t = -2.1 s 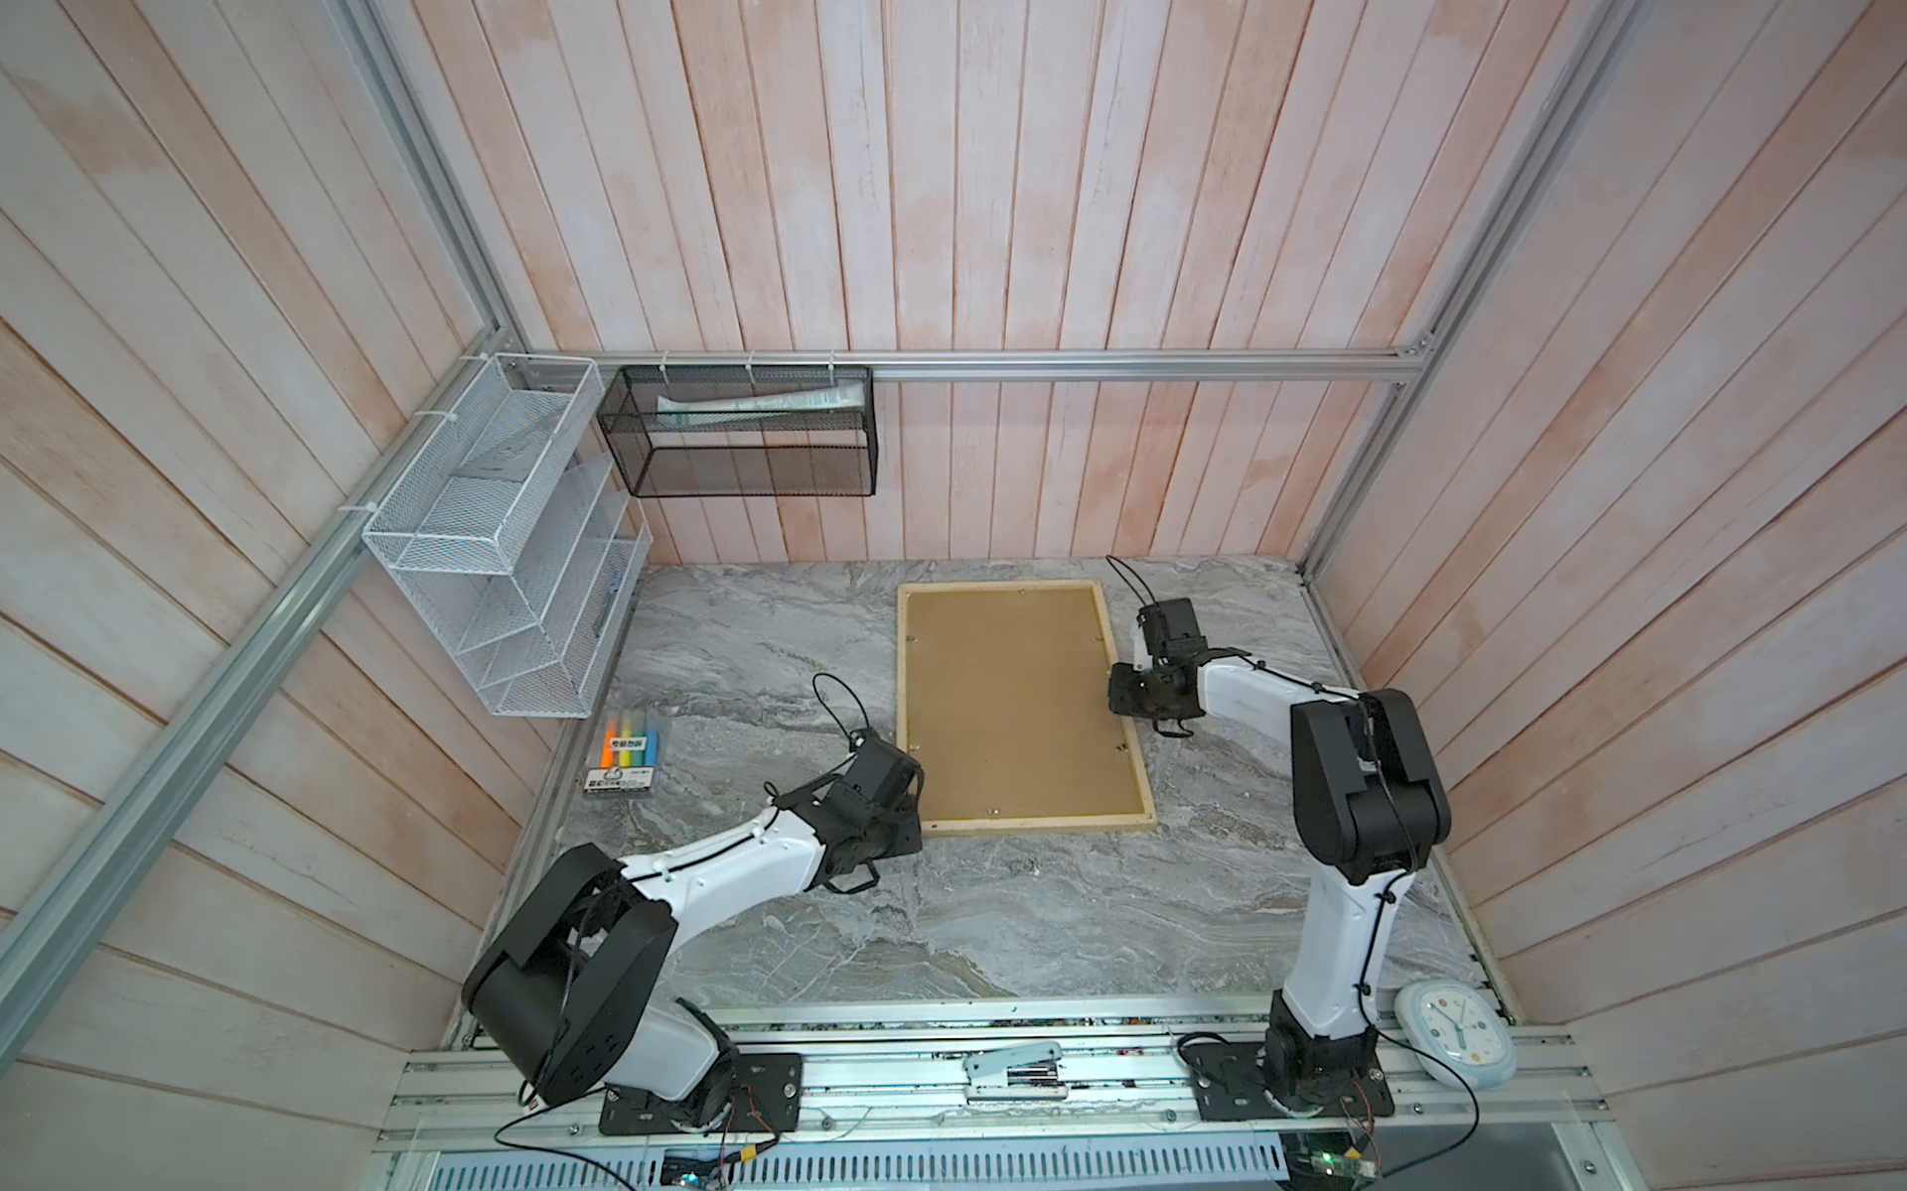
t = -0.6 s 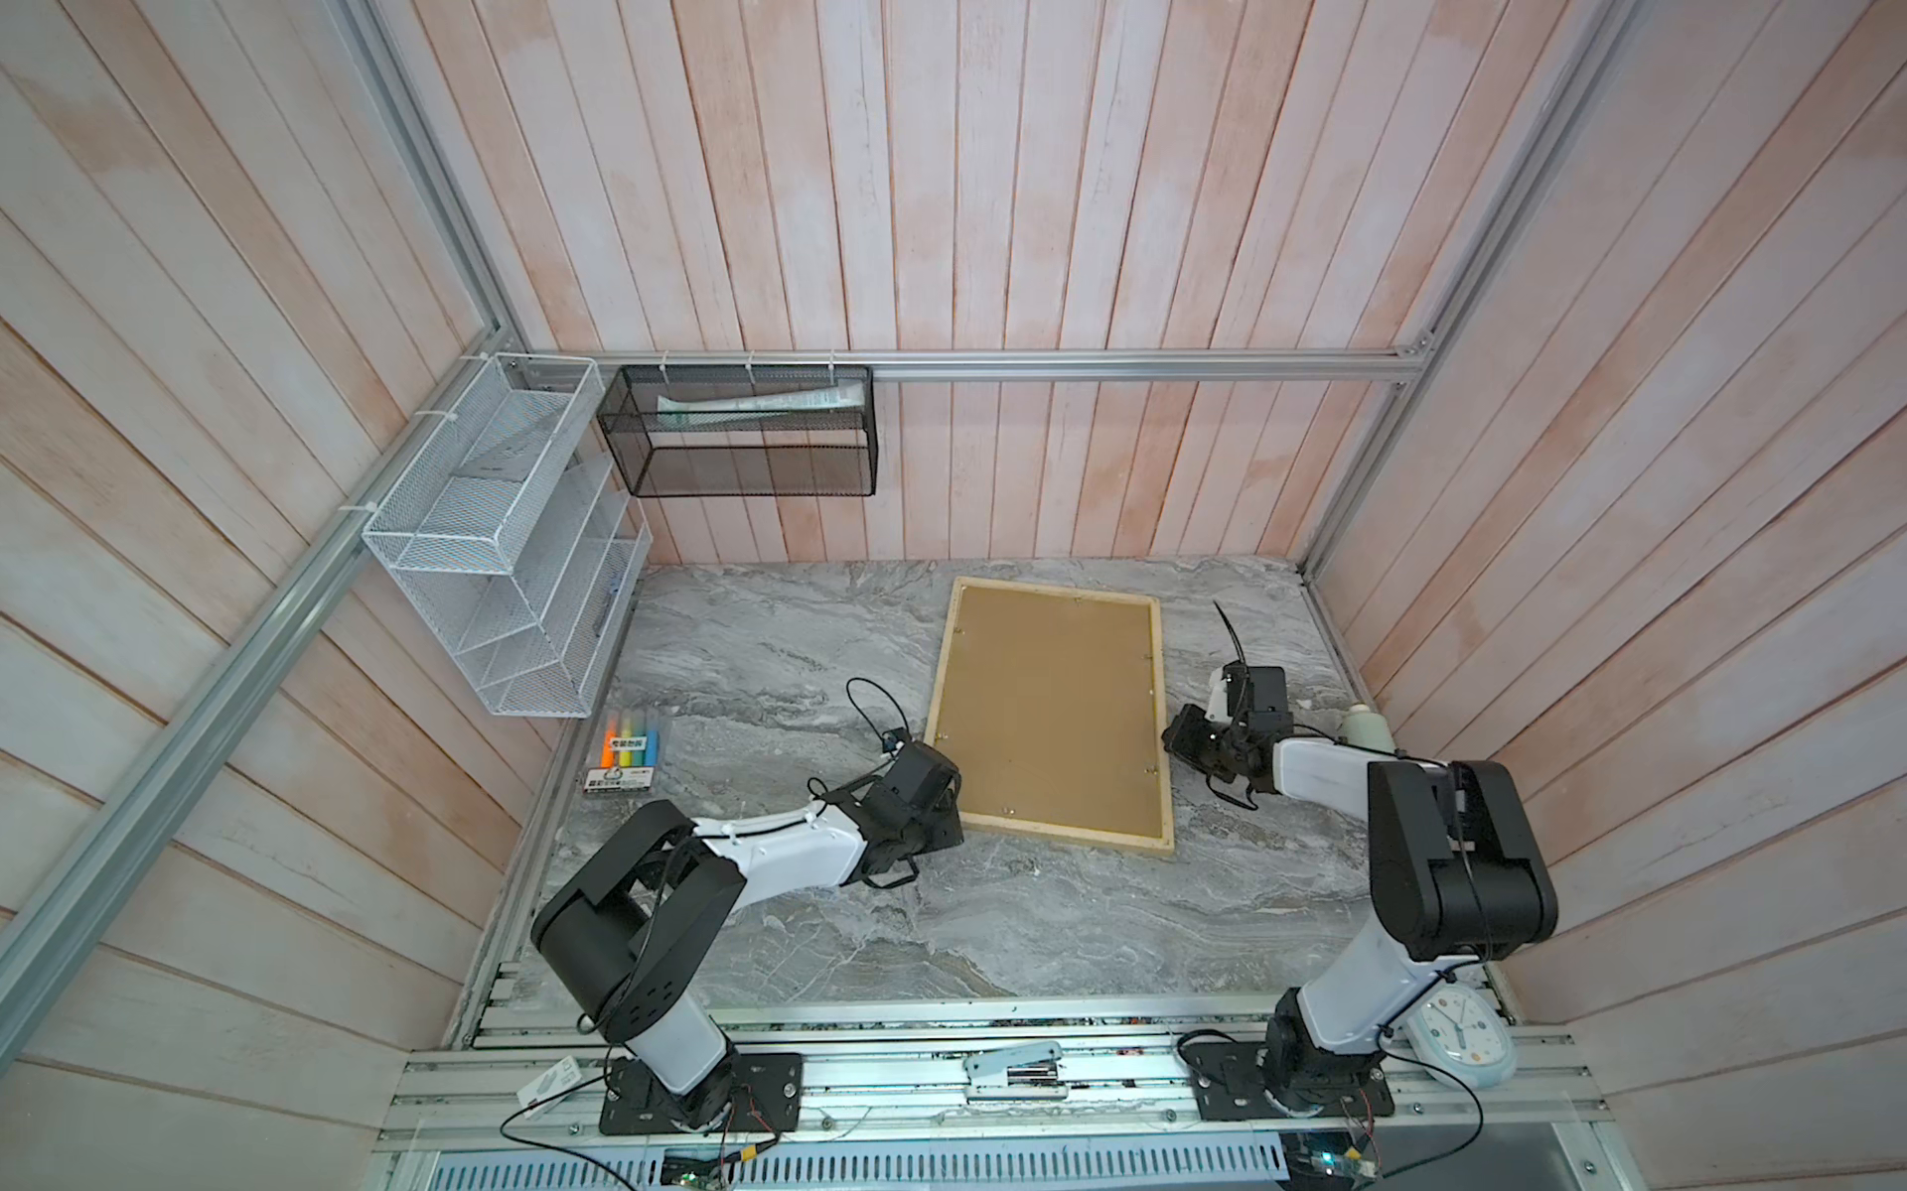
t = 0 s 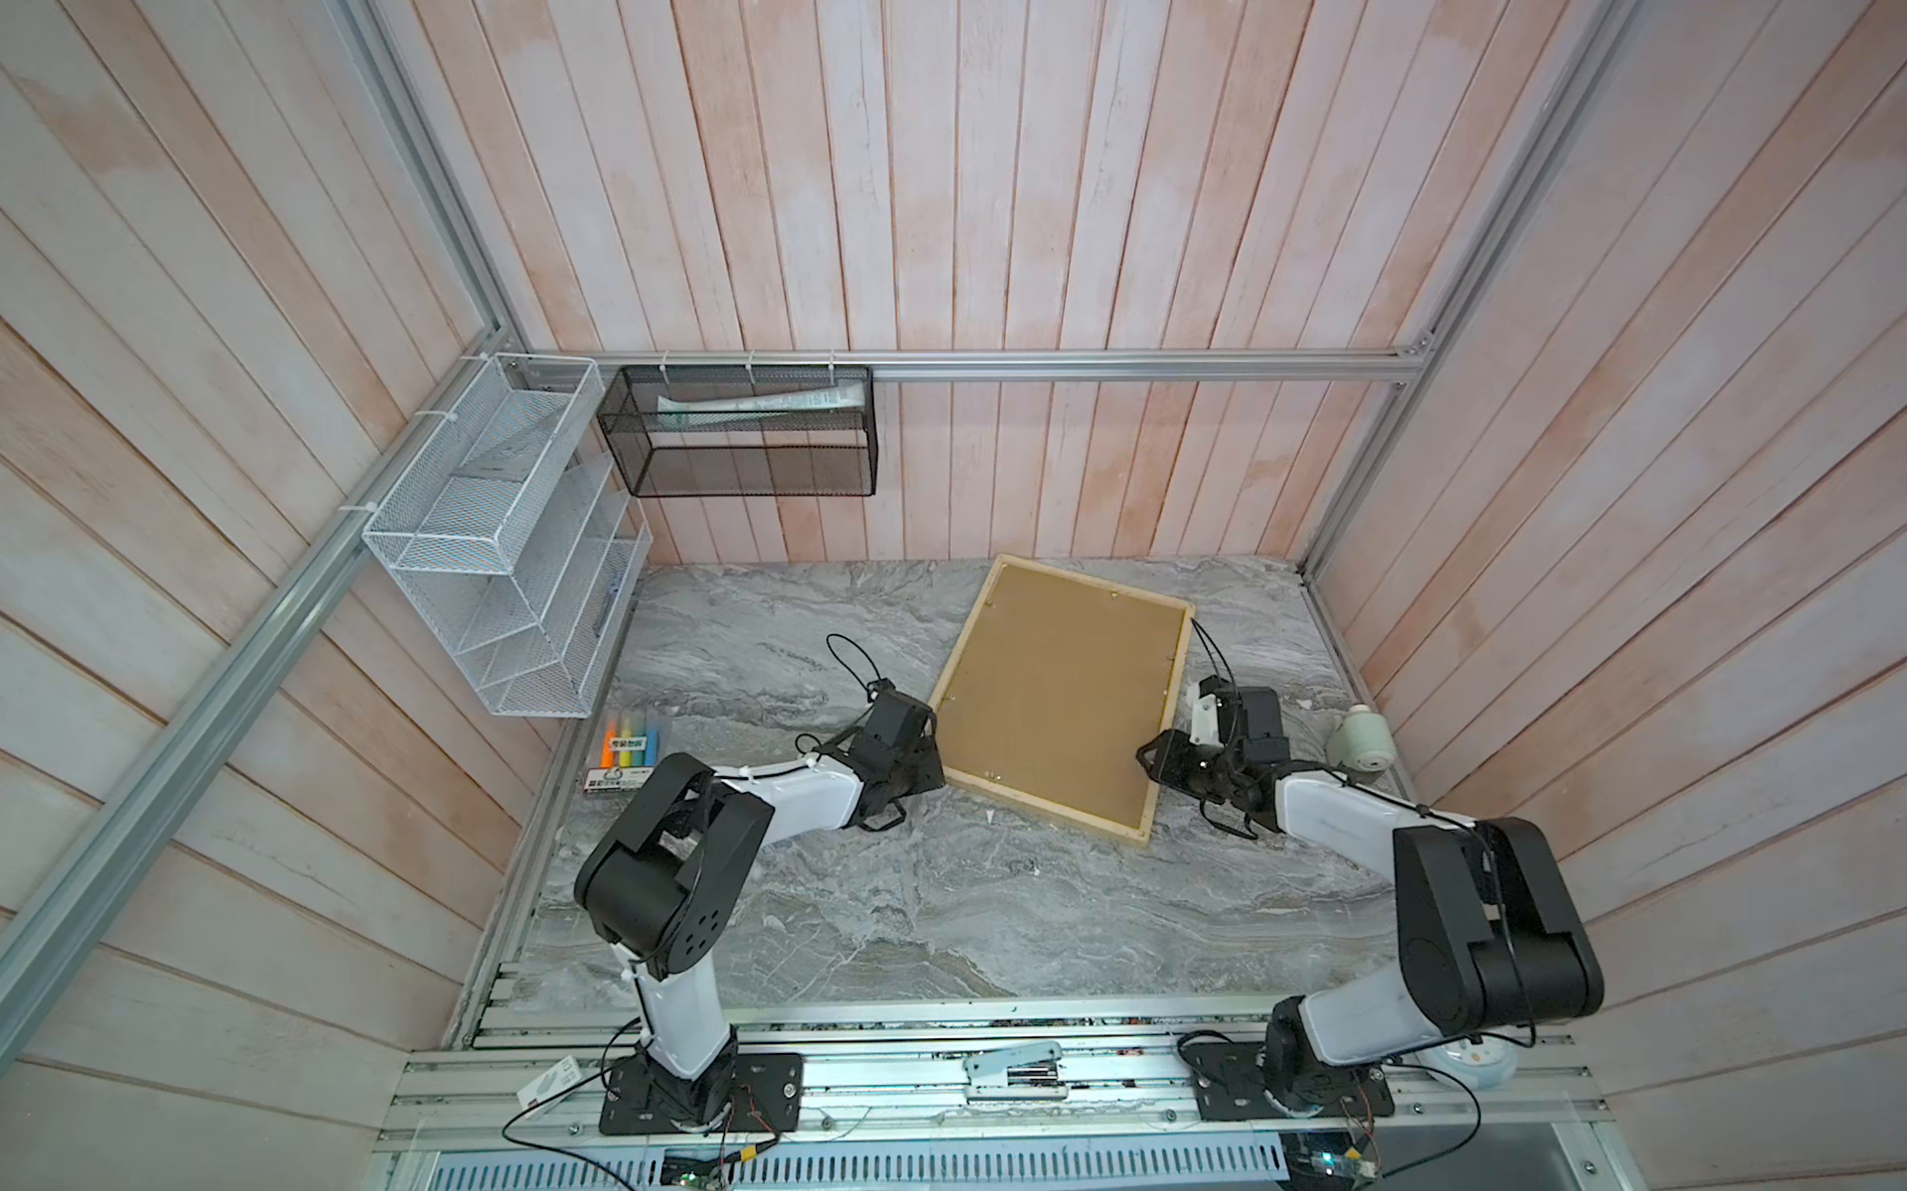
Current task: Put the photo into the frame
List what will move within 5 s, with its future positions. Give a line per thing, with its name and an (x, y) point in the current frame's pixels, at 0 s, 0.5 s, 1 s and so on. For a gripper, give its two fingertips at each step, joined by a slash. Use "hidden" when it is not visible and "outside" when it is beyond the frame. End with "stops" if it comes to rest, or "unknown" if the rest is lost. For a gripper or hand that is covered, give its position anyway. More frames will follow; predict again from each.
wooden picture frame with photo: (1064, 682) (1064, 682) (1064, 682) (1065, 685) (1072, 707) (1082, 746) stops
robot's left gripper: (902, 769)/(938, 760) (912, 794)/(948, 787) (928, 802)/(961, 796) (928, 790)/(961, 785) (899, 772)/(930, 765) (897, 762)/(927, 756) (890, 775)/(921, 770) (907, 791)/(941, 788) (914, 803)/(945, 800) stops
robot's right gripper: (1140, 753)/(1160, 762) (1094, 777)/(1112, 780) (1084, 801)/(1098, 803) (1071, 817)/(1085, 818) (1012, 837)/(1023, 836) (950, 835)/(959, 835) (963, 777)/(970, 779) (1028, 728)/(1035, 732) (1032, 730)/(1040, 735) (1030, 731)/(1040, 737) (1008, 734)/(1018, 739)

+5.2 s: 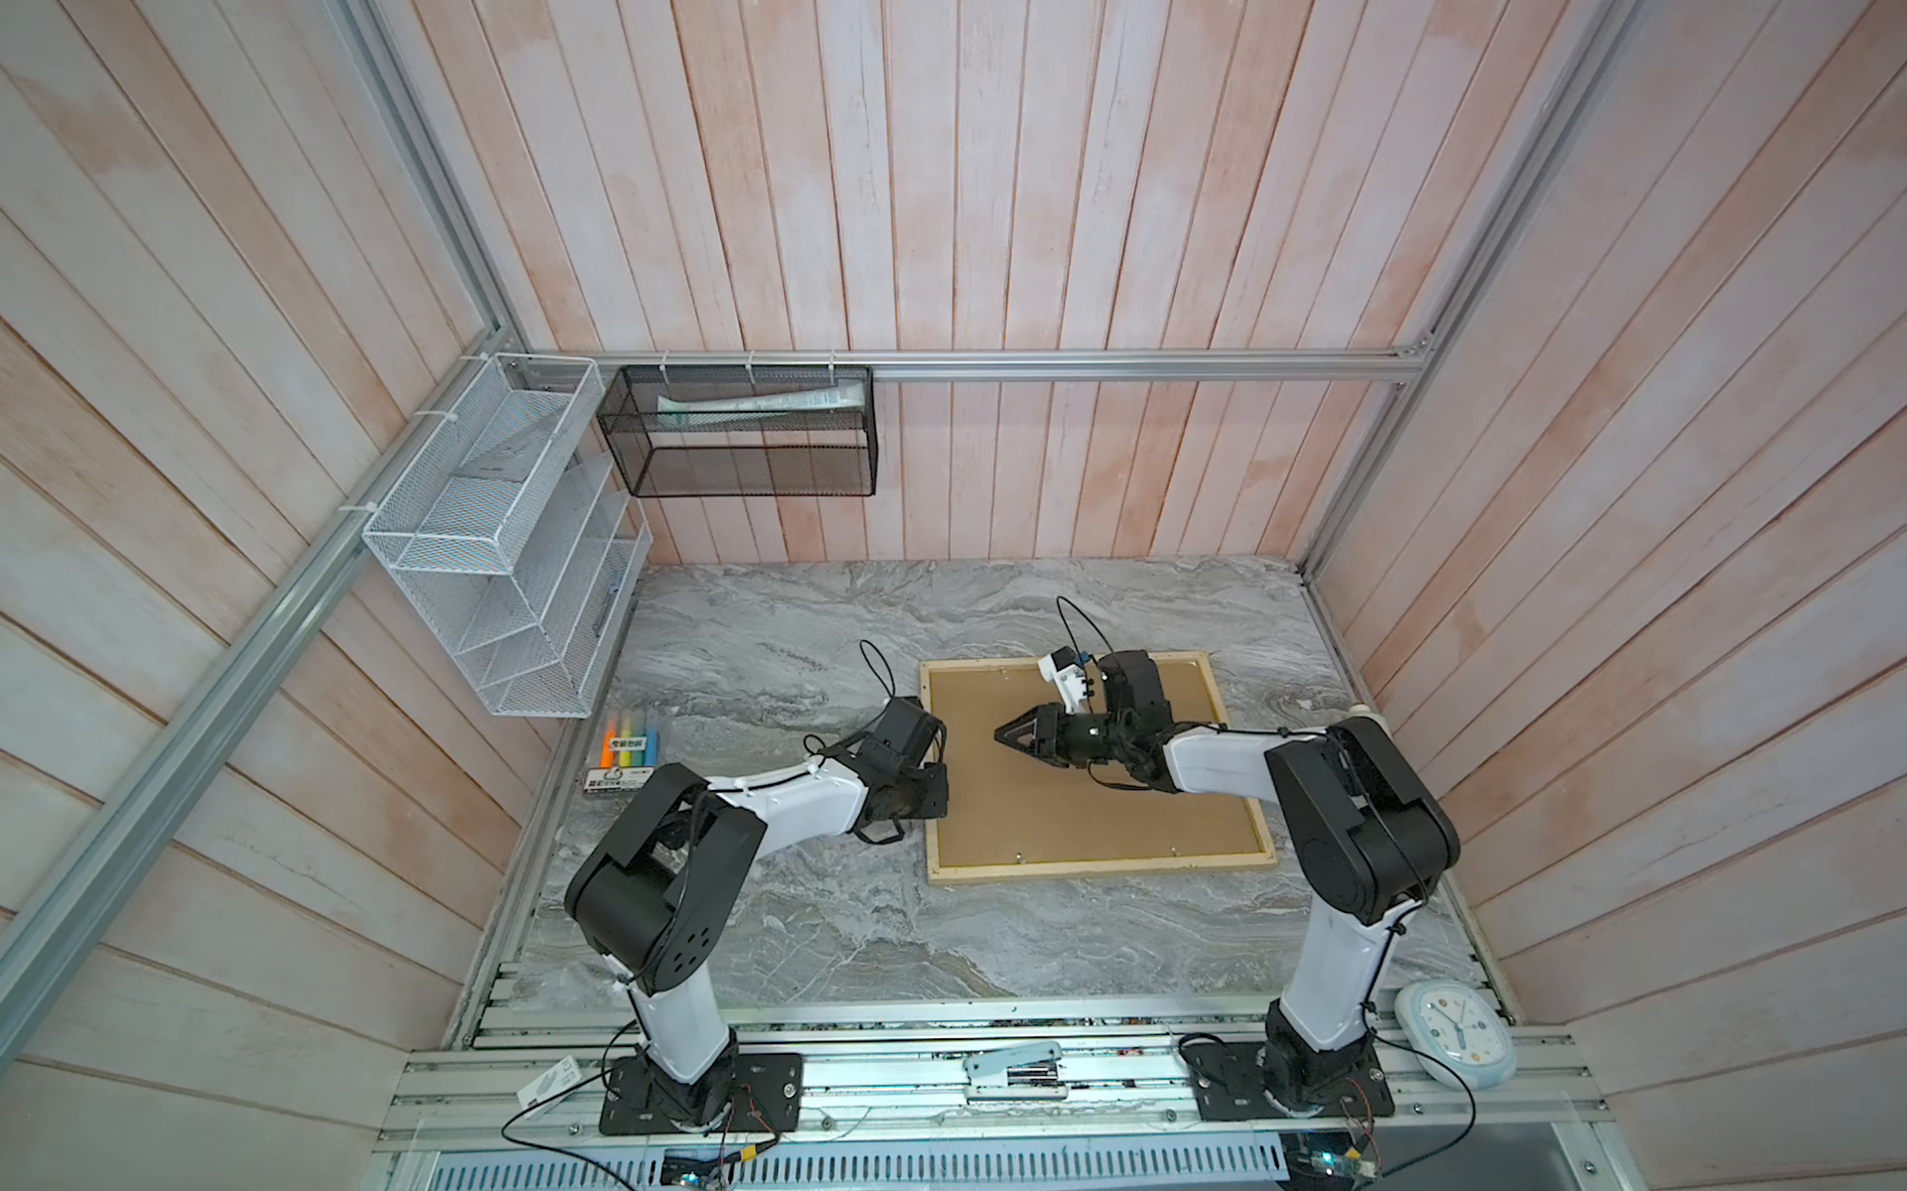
wooden picture frame with photo: (1085, 759) (1070, 759) (1070, 759) (1070, 759) (1070, 759) (1070, 759) (1070, 759) (1070, 759) (1056, 756) (1035, 751) (1014, 745)
robot's left gripper: (921, 794)/(938, 794) (909, 788)/(923, 788) (910, 788)/(923, 789) (912, 789)/(923, 789) (912, 789)/(923, 789) (912, 789)/(923, 789) (912, 790)/(923, 789) (912, 789)/(923, 789) (901, 781)/(912, 780) (861, 776)/(873, 774) (839, 784)/(863, 779)
robot's right gripper: (996, 735)/(1006, 739) (959, 730)/(969, 735) (942, 723)/(952, 727) (929, 722)/(939, 726) (919, 720)/(929, 724) (912, 723)/(923, 727) (912, 724)/(922, 727) (939, 734)/(948, 737) (1075, 691)/(1089, 696) (1133, 728)/(1151, 733) (1165, 724)/(1184, 728)

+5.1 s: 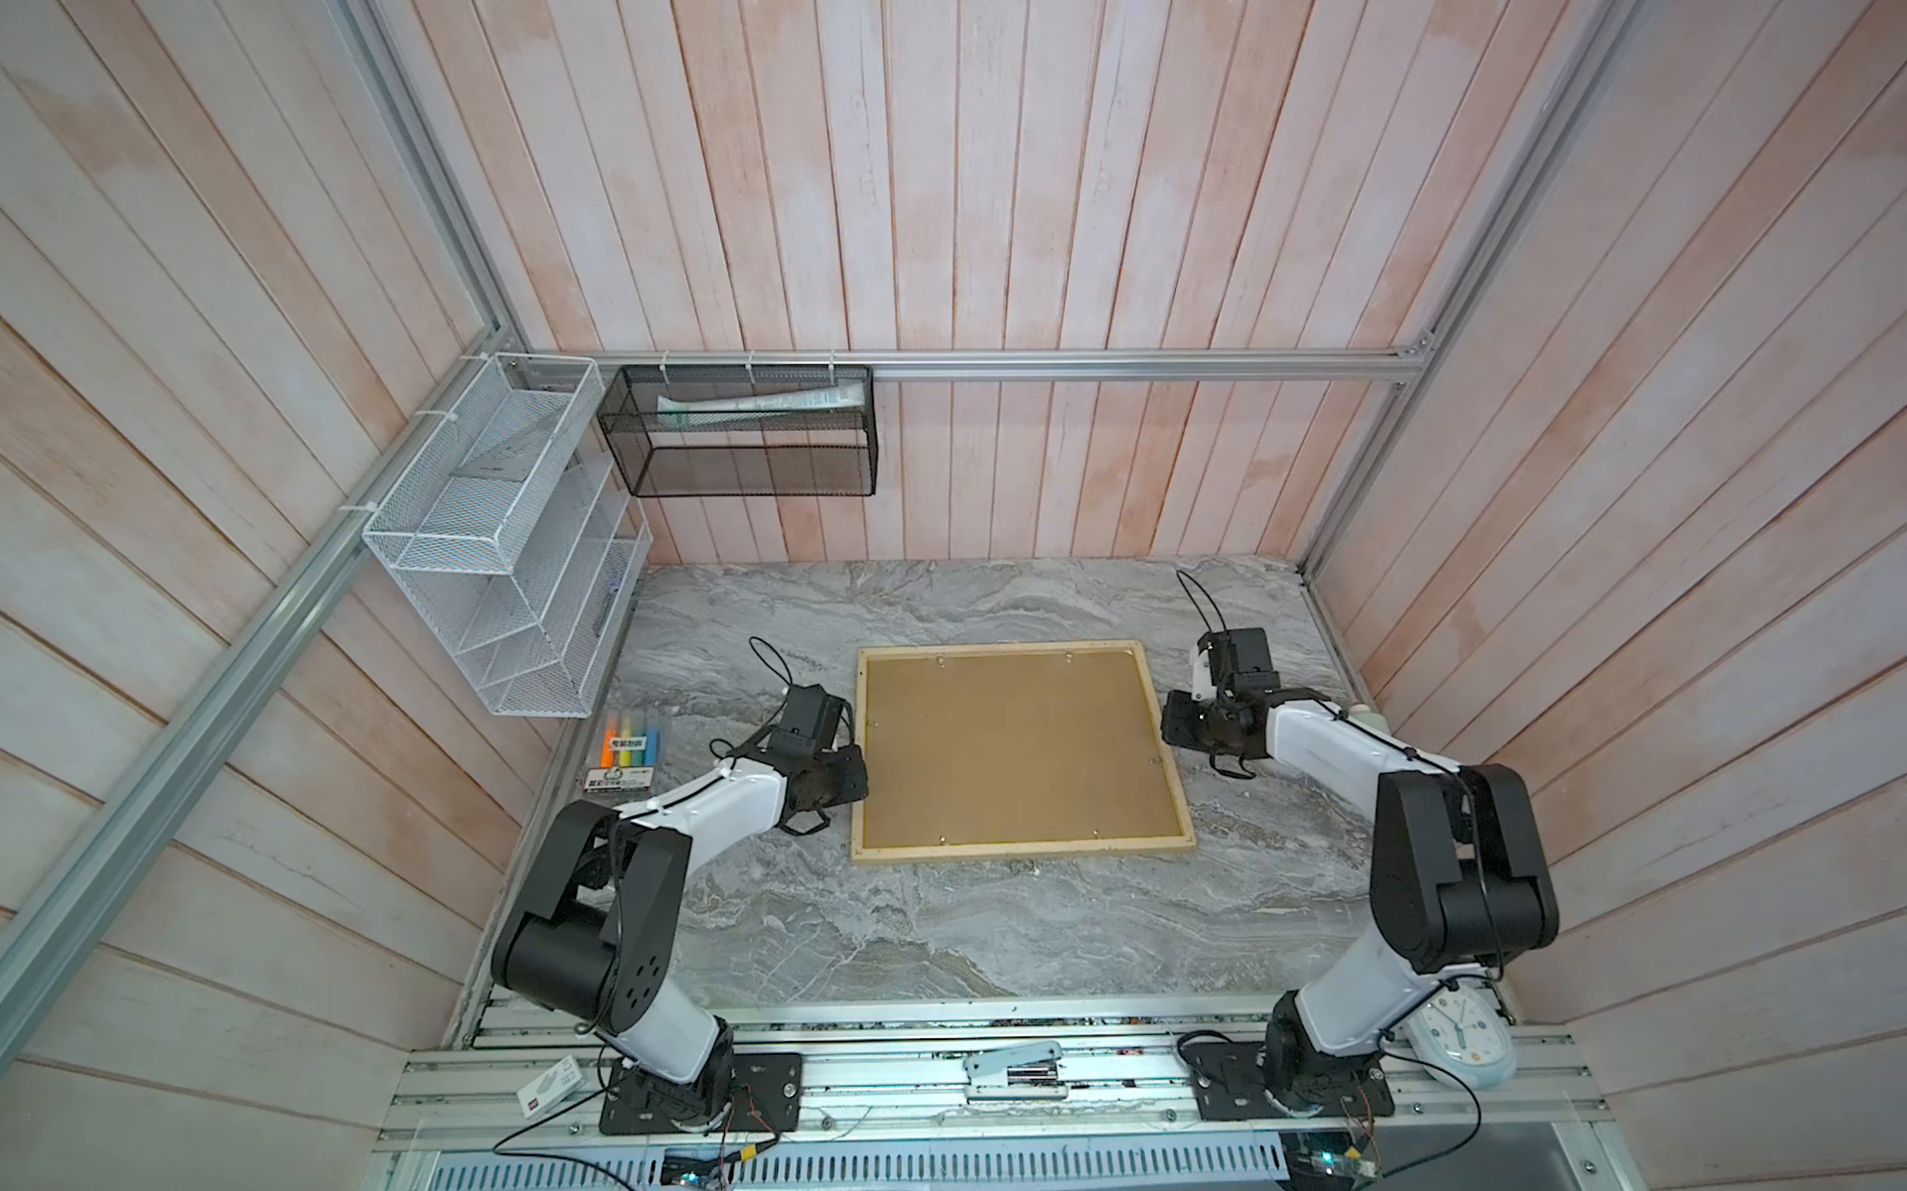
robot's left gripper: (837, 782)/(861, 776) (845, 775)/(872, 771) (877, 767)/(906, 769) (908, 770)/(938, 777) (961, 797)/(993, 814) (1025, 850)/(1052, 883) (1027, 823)/(1052, 856) (1029, 826)/(1050, 860) (1020, 823)/(1038, 856) (1023, 809)/(1039, 837) (1025, 815)/(1032, 831)

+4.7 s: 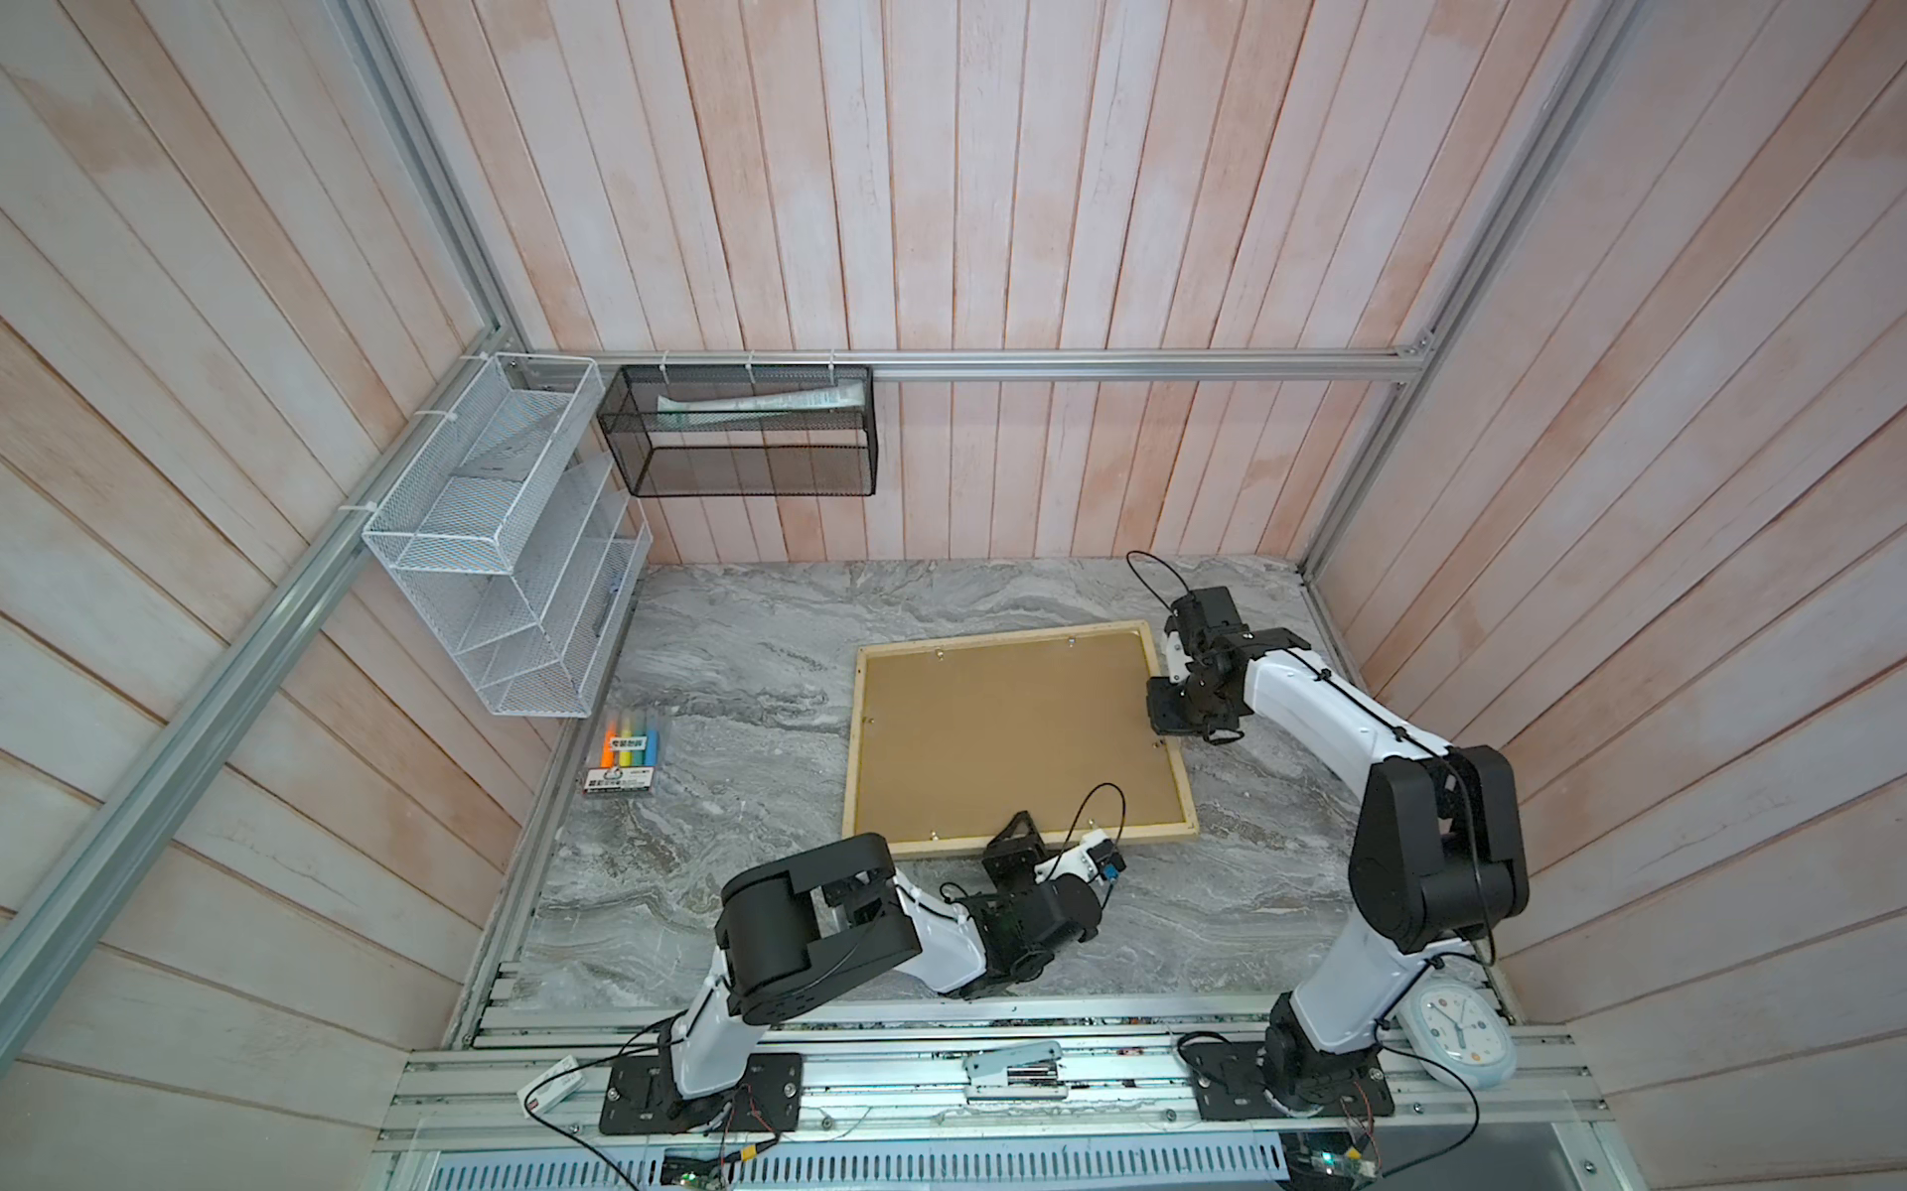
wooden picture frame with photo: (1010, 729) (992, 729) (979, 724) (978, 703) (981, 674) (979, 648) (984, 631) (985, 640) (967, 680) (978, 716) (980, 731)
robot's left gripper: (1024, 814)/(1035, 834) (1022, 814)/(1027, 829) (1013, 800)/(1017, 815) (1027, 742)/(1033, 756) (1025, 709)/(1035, 723) (1014, 635)/(1029, 648) (1034, 578)/(1051, 586) (953, 556)/(967, 555) (902, 616)/(910, 610) (901, 658)/(907, 650) (892, 667)/(899, 659)
robot's right gripper: (1163, 723)/(1171, 723) (1167, 709)/(1182, 710) (1235, 678)/(1259, 685) (1238, 674)/(1261, 681) (1235, 673)/(1258, 680) (1233, 674)/(1255, 681) (1231, 674)/(1253, 681) (1227, 678)/(1248, 685) (1223, 683)/(1244, 689) (1214, 687)/(1234, 693) (1209, 688)/(1228, 695)

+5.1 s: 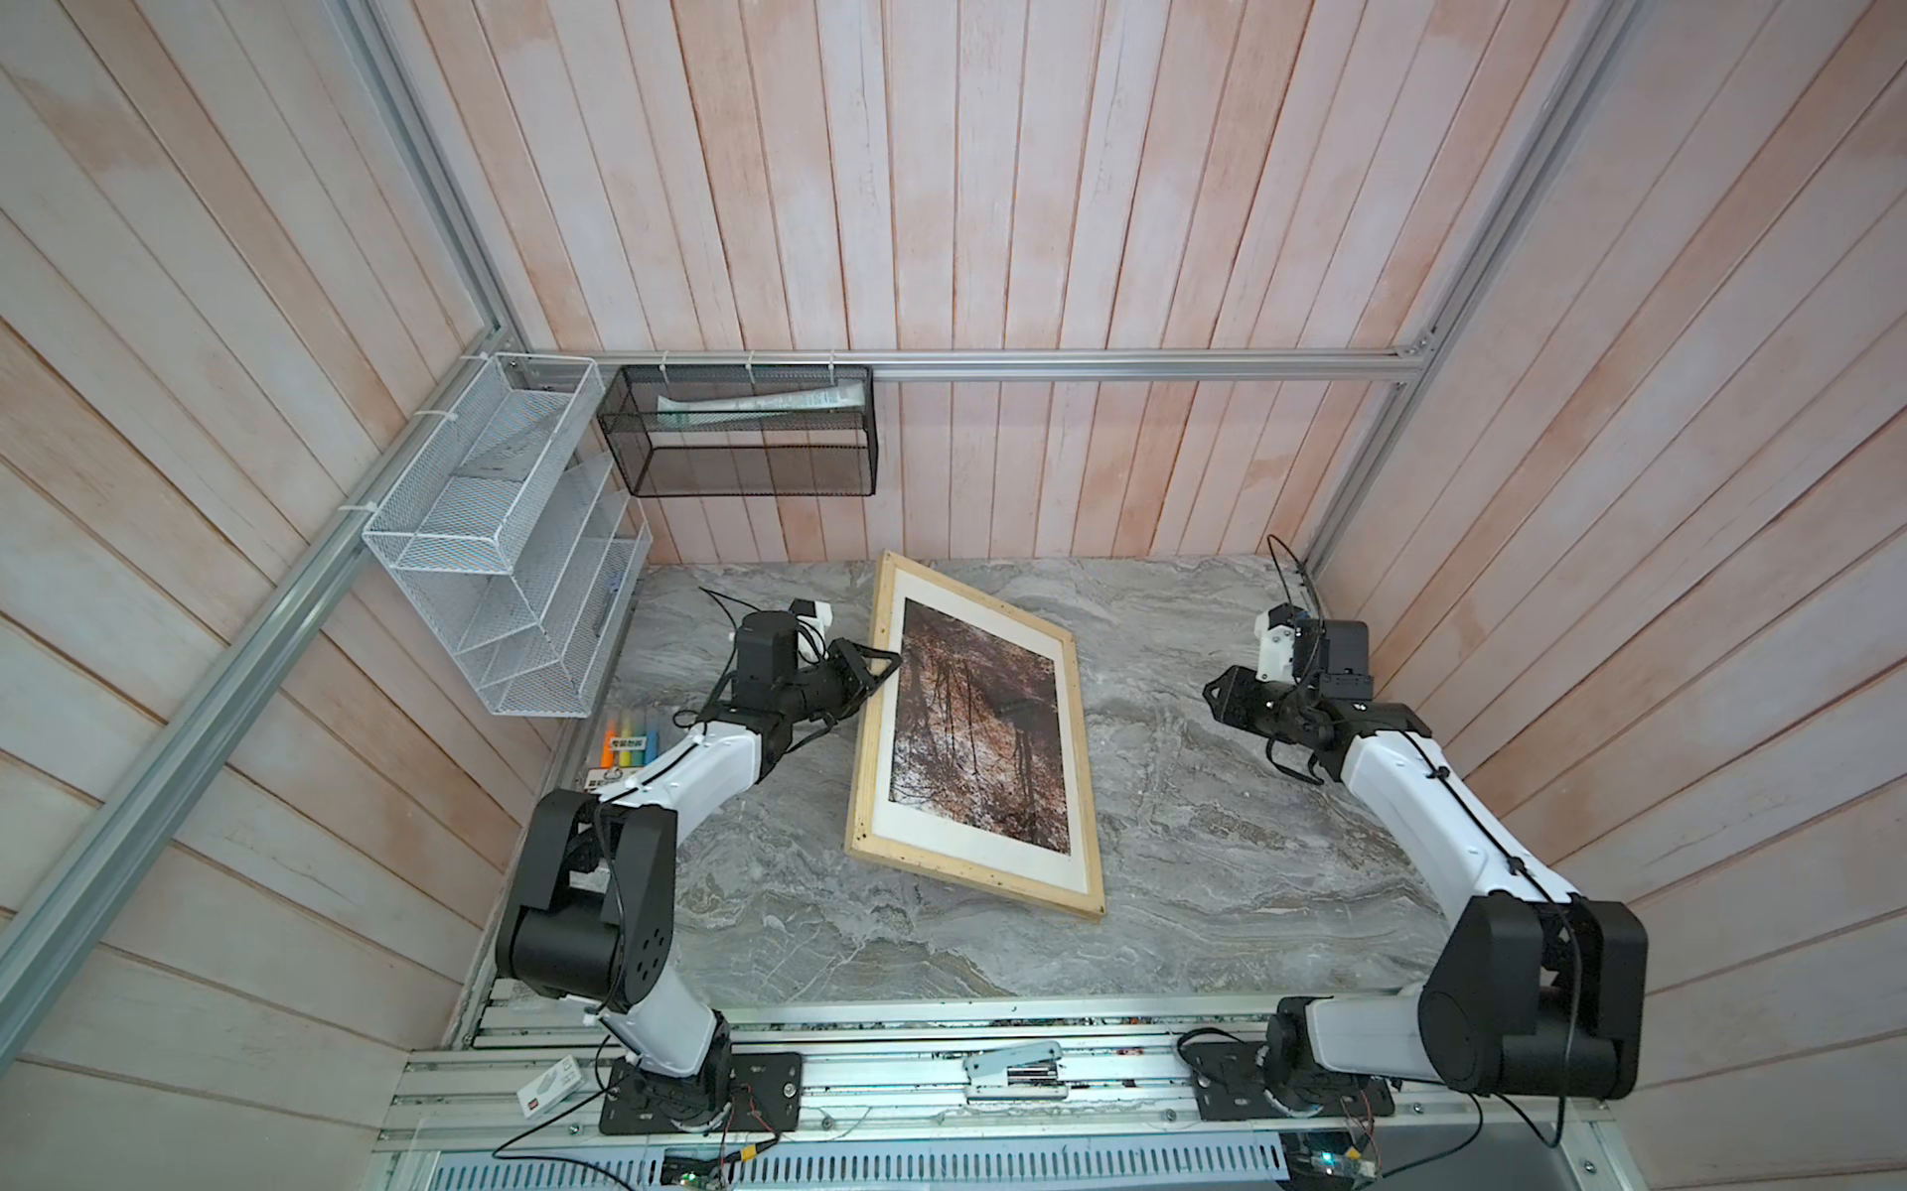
wooden picture frame with photo: (980, 732) (982, 742) (983, 751) (983, 754) (983, 756) (983, 756) (983, 756) (989, 753) (1003, 746) (1015, 742) (1019, 738)
robot's left gripper: (892, 667)/(899, 659) (885, 694)/(901, 675) (883, 730)/(901, 710) (874, 724)/(896, 704) (828, 734)/(857, 716) (808, 794)/(833, 781) (812, 830)/(838, 820) (830, 859)/(849, 853) (875, 861)/(889, 858) (938, 858)/(951, 856) (997, 864)/(1009, 863)
robot's right gripper: (1208, 690)/(1227, 697) (1196, 693)/(1215, 700) (1156, 717)/(1174, 723) (1143, 727)/(1162, 732) (1139, 730)/(1156, 735) (1126, 750)/(1136, 753) (1116, 720)/(1122, 722) (1108, 698)/(1114, 699) (1103, 680)/(1108, 682) (1084, 657)/(1090, 658) (1056, 641)/(1062, 642)

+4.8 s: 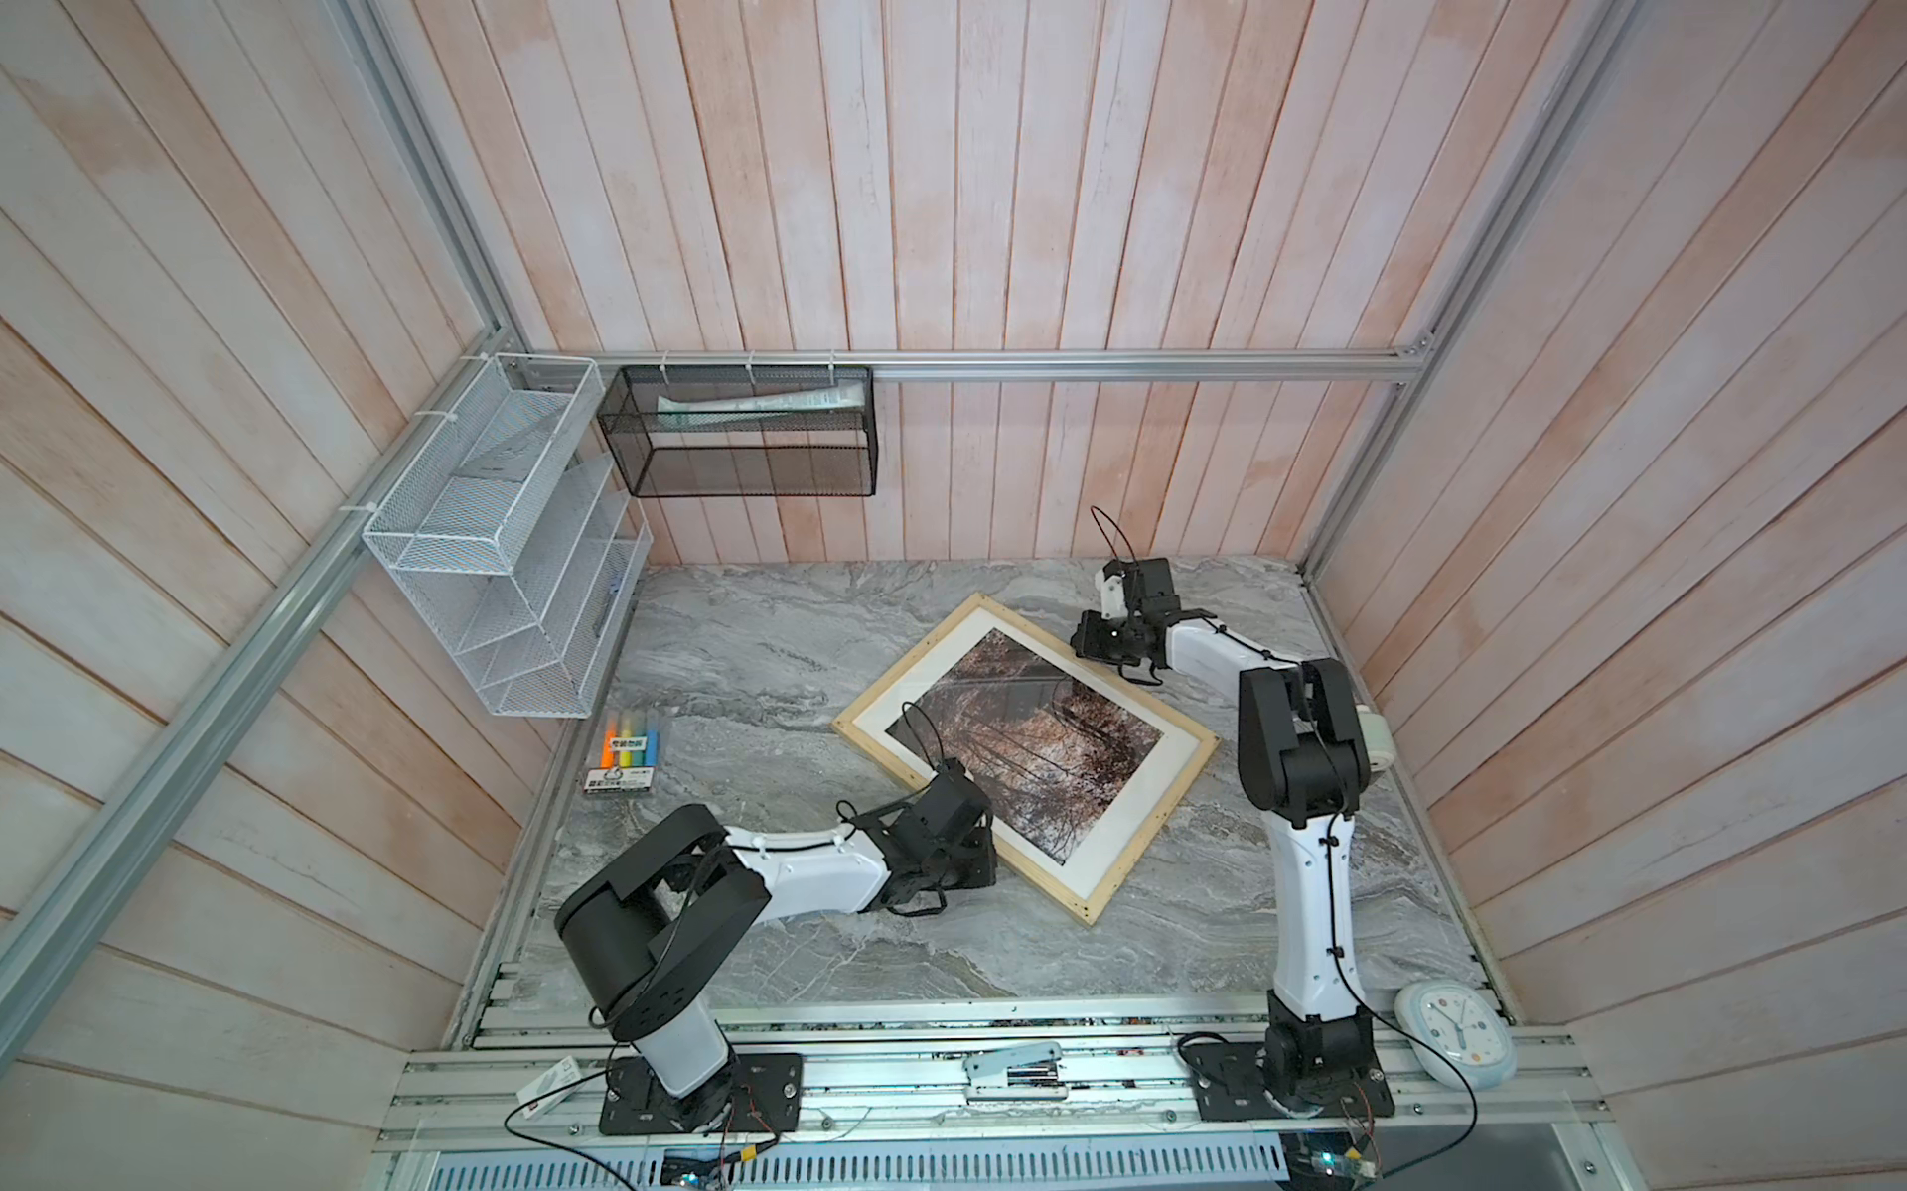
robot's left gripper: (980, 862)/(993, 861) (1010, 866)/(1022, 865) (1020, 861)/(1032, 860) (949, 836)/(973, 834) (833, 756)/(862, 748) (826, 745)/(853, 736) (834, 743)/(858, 736) (842, 750)/(859, 745) (849, 769)/(866, 764) (871, 813)/(892, 808) (897, 865)/(921, 860)
robot's right gripper: (1069, 642)/(1074, 644) (1035, 640)/(1041, 640) (1000, 658)/(1005, 659) (1056, 641)/(1066, 644) (1169, 725)/(1183, 732) (1178, 747)/(1193, 756) (1177, 753)/(1191, 762) (1166, 743)/(1177, 749) (1158, 711)/(1168, 716) (1145, 680)/(1155, 686) (1120, 662)/(1132, 667)

